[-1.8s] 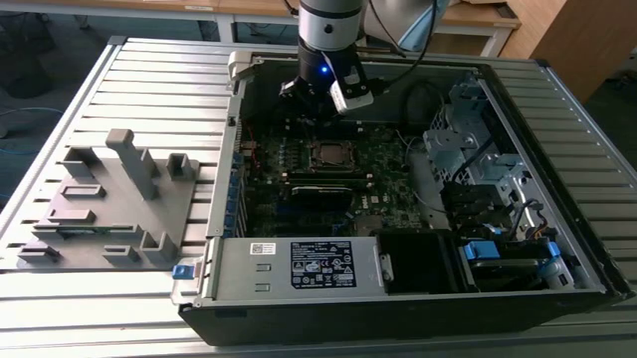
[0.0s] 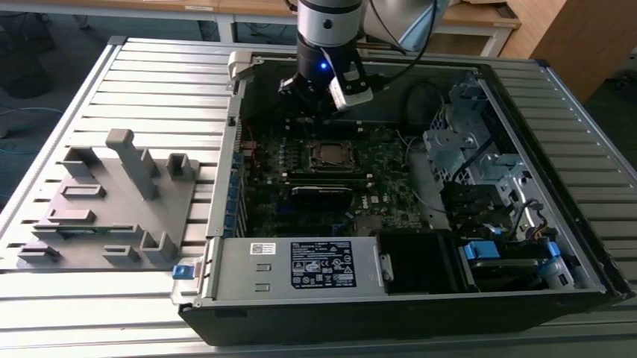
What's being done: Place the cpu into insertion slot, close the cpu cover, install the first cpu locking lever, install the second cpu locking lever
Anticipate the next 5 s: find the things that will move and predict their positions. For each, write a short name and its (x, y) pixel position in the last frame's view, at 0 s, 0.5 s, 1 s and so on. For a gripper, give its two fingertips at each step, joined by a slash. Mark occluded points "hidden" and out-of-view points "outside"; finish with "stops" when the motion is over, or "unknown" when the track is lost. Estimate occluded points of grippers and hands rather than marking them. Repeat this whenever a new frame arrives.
gripper: (319, 133)/(319, 133) (316, 134)/(315, 134) (312, 134)/(312, 134) (311, 133)/(311, 133) (311, 130)/(311, 130) (311, 130)/(311, 130) (307, 131)/(307, 131) (301, 131)/(301, 131) (297, 131)/(297, 131) (297, 127)/(297, 127) (297, 125)/(297, 125)

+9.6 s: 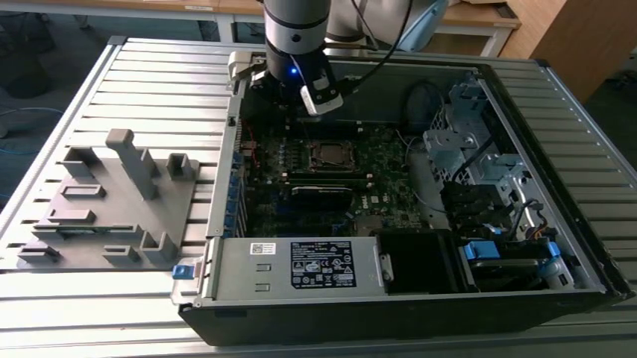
metal CPU locking lever: (304, 129) (306, 128) (307, 127) (311, 127) (317, 129) (323, 131) stops
gripper: (293, 118)/(293, 118) (296, 118)/(296, 118) (303, 118)/(303, 118) (310, 118)/(309, 118) (315, 118)/(314, 118) stops

